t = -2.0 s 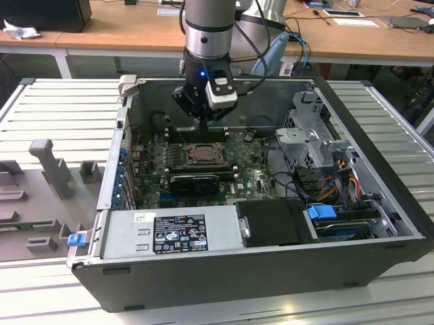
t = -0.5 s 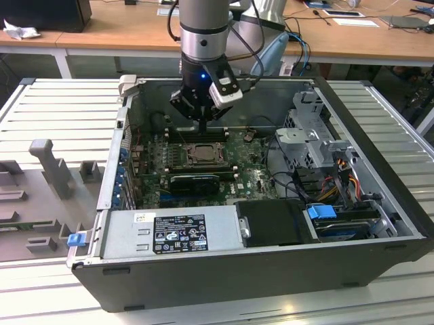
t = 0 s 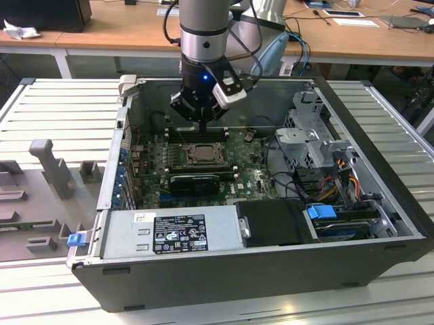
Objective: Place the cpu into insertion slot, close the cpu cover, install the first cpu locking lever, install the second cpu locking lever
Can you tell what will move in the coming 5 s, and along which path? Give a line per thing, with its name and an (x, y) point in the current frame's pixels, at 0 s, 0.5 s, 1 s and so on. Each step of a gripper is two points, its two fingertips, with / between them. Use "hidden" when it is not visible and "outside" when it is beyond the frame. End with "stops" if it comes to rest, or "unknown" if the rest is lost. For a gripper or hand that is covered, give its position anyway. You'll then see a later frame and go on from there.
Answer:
gripper: (203, 135)/(202, 135) (193, 135)/(192, 135) (183, 135)/(183, 135) (180, 135)/(180, 135) (178, 135)/(178, 135) (174, 135)/(174, 135) (170, 135)/(170, 135) (169, 134)/(168, 134) (168, 132)/(168, 132) (168, 130)/(167, 130) (169, 129)/(169, 129)

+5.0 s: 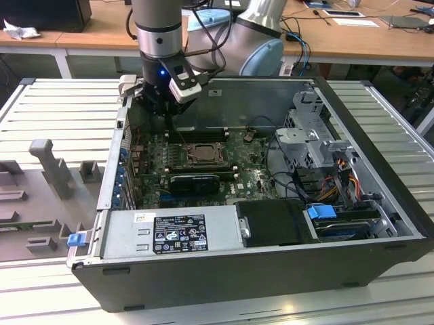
thin metal CPU locking lever: (182, 137) (186, 136) (191, 134) (198, 137) (201, 137) (201, 137) (201, 137) (202, 138) stops
gripper: (169, 129)/(169, 129) (179, 128)/(179, 128) (188, 128)/(188, 128) (197, 128)/(197, 128) (198, 129)/(198, 129) (199, 132)/(198, 132) (201, 134)/(201, 134) (203, 134)/(203, 134) (206, 135)/(205, 135) (207, 137)/(207, 137) (209, 138)/(208, 138)

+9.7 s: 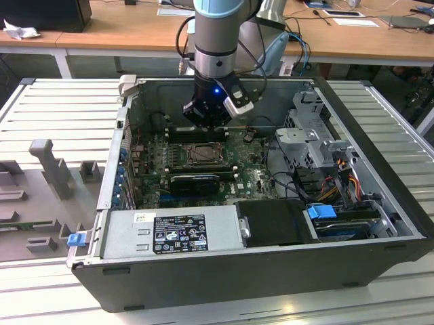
gripper: (210, 139)/(210, 139) (210, 138)/(210, 138) (211, 133)/(210, 133) (211, 134)/(211, 134) (212, 140)/(211, 140) (212, 140)/(212, 140) (213, 146)/(213, 146) (213, 151)/(213, 151) (213, 155)/(212, 155) (208, 157)/(208, 157) (199, 158)/(199, 158)

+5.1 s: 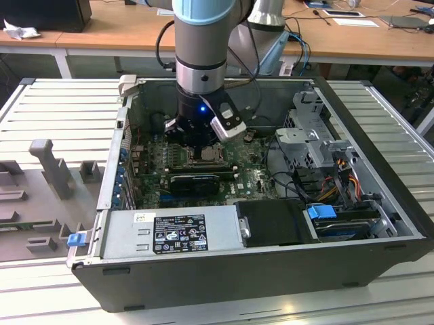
gripper: (197, 158)/(197, 158) (195, 161)/(195, 161) (194, 163)/(193, 163) (191, 164)/(191, 164) (186, 164)/(186, 164) (186, 165)/(186, 165) (186, 164)/(186, 164) (186, 164)/(186, 164) (186, 155)/(186, 155) (192, 150)/(192, 150) (202, 150)/(202, 150)

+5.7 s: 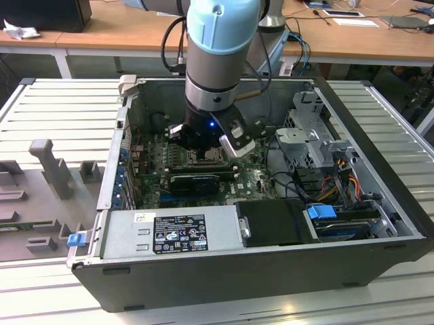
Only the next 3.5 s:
gripper: (200, 157)/(200, 157) (195, 160)/(194, 160) (193, 164)/(192, 164) (189, 166)/(189, 166) stops

